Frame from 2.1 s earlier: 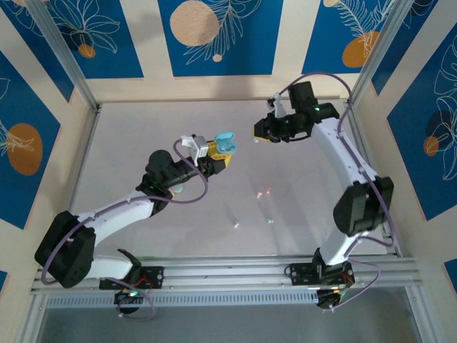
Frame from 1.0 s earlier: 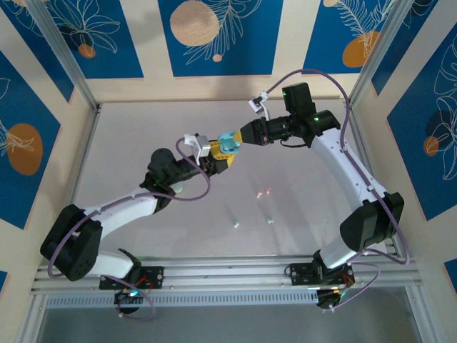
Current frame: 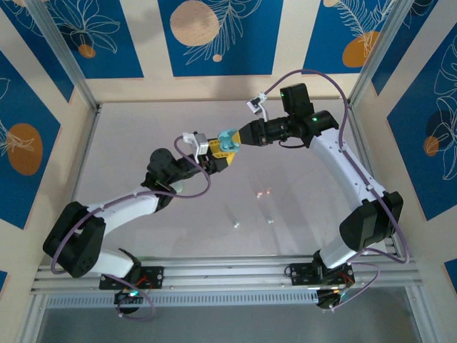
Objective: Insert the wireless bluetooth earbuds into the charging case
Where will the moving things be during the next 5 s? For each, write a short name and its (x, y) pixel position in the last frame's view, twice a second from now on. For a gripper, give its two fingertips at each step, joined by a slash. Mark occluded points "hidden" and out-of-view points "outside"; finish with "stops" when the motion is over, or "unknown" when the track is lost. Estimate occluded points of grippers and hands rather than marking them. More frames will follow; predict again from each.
blue charging case: (228, 141) (228, 141) (228, 141) (228, 141) (228, 143) (230, 146) (231, 145) (230, 144) (229, 144) (231, 149) (234, 154)
robot's left gripper: (229, 144)/(233, 151) (229, 145)/(233, 152) (229, 145)/(233, 152) (229, 144)/(232, 151) (230, 146)/(233, 154) (230, 146)/(233, 153) (231, 144)/(234, 152) (231, 143)/(234, 151) (227, 140)/(236, 155) (206, 128)/(224, 142) (193, 138)/(208, 144)
robot's right gripper: (232, 140)/(234, 140) (232, 140)/(235, 140) (233, 139)/(236, 140) (239, 132)/(243, 132) (230, 126)/(235, 129) (232, 137)/(236, 140) (231, 144)/(234, 150) (232, 144)/(233, 147) (233, 139)/(235, 142) (246, 143)/(248, 147) (238, 155)/(241, 159)

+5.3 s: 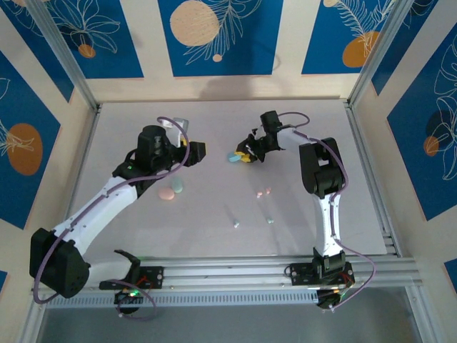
mint green charging case: (177, 185) (177, 185) (177, 185) (177, 185) (177, 185) (186, 186) (208, 189) (217, 193) (215, 195) (215, 196) hidden
robot's left gripper: (190, 142)/(204, 144) (189, 156)/(204, 155) (175, 168)/(192, 166) (166, 178)/(182, 176) (168, 182)/(181, 180) (176, 182)/(186, 180) (209, 185)/(217, 186) (212, 188)/(220, 188) (208, 196)/(222, 190) (176, 177)/(194, 166) (146, 166)/(166, 155)
robot's right gripper: (236, 155)/(239, 158) (240, 157)/(247, 162) (251, 149)/(260, 154) (255, 151)/(264, 156) (254, 152)/(263, 156) (255, 154)/(265, 159) (263, 159)/(272, 165) (268, 159)/(277, 165) (262, 163)/(271, 168) (224, 189)/(236, 185) (210, 205)/(223, 198)

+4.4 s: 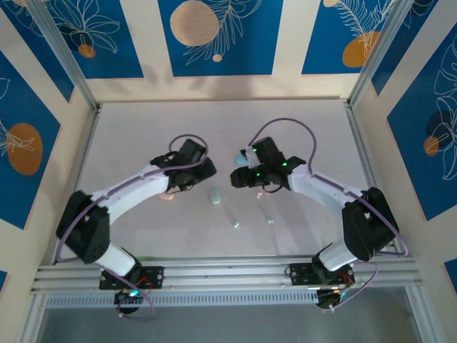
mint green charging case: (215, 196) hidden hidden hidden hidden (230, 165) (230, 164) (226, 156) (228, 144) (231, 144) (232, 146)
robot's left gripper: (190, 180)/(210, 170) (147, 167)/(167, 155) (146, 168)/(166, 157) (147, 168)/(167, 157) (172, 160)/(188, 154) (219, 156)/(228, 158) (226, 161)/(231, 163) (223, 153)/(224, 152) (227, 143)/(228, 141) stops
robot's right gripper: (233, 180)/(244, 179) (210, 206)/(222, 199) (211, 203)/(224, 196) (211, 199)/(221, 193) (218, 195)/(226, 189) (225, 172)/(230, 161) (224, 171)/(229, 160) (236, 162)/(245, 149) (230, 160)/(237, 146) (230, 152)/(236, 140) (231, 150)/(236, 139)

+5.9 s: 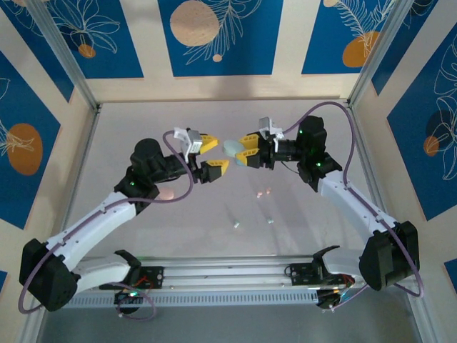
robot's left gripper: (220, 143)/(228, 161) (229, 152)/(233, 167) (232, 154)/(234, 164) (232, 153)/(235, 164) (233, 154)/(235, 164) (233, 154)/(234, 164) (233, 155)/(234, 163) (233, 153)/(234, 162) (233, 153)/(234, 162) (228, 150)/(231, 158) (222, 147)/(226, 155)
robot's right gripper: (237, 154)/(238, 145) (237, 159)/(237, 150) (237, 160)/(237, 152) (237, 161)/(236, 152) (237, 161)/(236, 152) (237, 161)/(236, 152) (237, 161)/(237, 150) (236, 151)/(237, 141) (235, 145)/(237, 137) (240, 140)/(246, 133) (272, 153)/(280, 158)

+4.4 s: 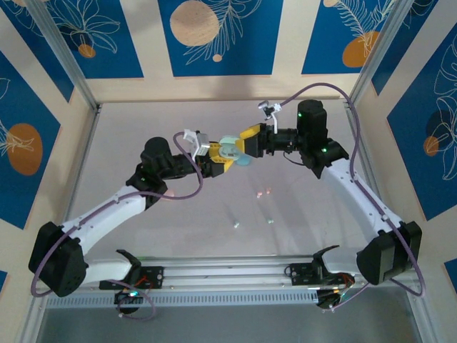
mint green charging case: (229, 148) (226, 147) (223, 145) (221, 145) (221, 145) (221, 146) (221, 147) (220, 148) (220, 148) stops
mint green earbud: (270, 221) (270, 221) (270, 221) (270, 221) (270, 221) (270, 221) (270, 221) (270, 221) (265, 214) (252, 177) (244, 156)
robot's left gripper: (229, 151)/(232, 159) (223, 147)/(227, 154) (223, 148)/(227, 155) (221, 148)/(225, 155) (220, 148)/(224, 156) (220, 149)/(224, 156) (221, 149)/(224, 157) (220, 151)/(224, 158) (220, 151)/(224, 158) (216, 151)/(220, 158) (216, 153)/(221, 161)
robot's right gripper: (236, 143)/(240, 135) (275, 140)/(283, 145) (258, 194)/(268, 197) (258, 206)/(267, 207) (261, 211)/(270, 212) (262, 217)/(270, 217) (264, 219)/(272, 219) (267, 220)/(273, 220) (263, 211)/(267, 212) (245, 166)/(246, 168) (245, 151)/(245, 154)

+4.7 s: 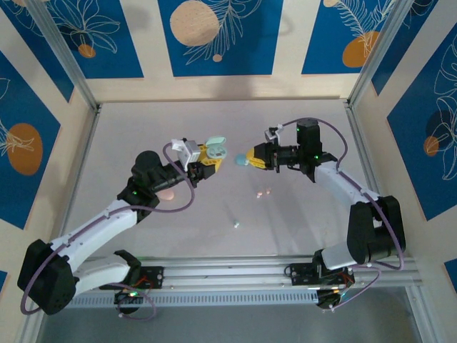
mint green earbud: (246, 161) (243, 152) (240, 149) (230, 151) (220, 153) (218, 153) (216, 152) (215, 153) (215, 154) (215, 153) (212, 150)
robot's right gripper: (246, 156)/(246, 159) (243, 147)/(243, 150) (239, 144)/(239, 146) (224, 147)/(224, 148) (218, 149)/(220, 150) (217, 149)/(219, 150) (215, 147)/(217, 148) (214, 149)/(216, 150) (214, 150)/(217, 151) (214, 149)/(219, 150) (219, 147)/(225, 148)

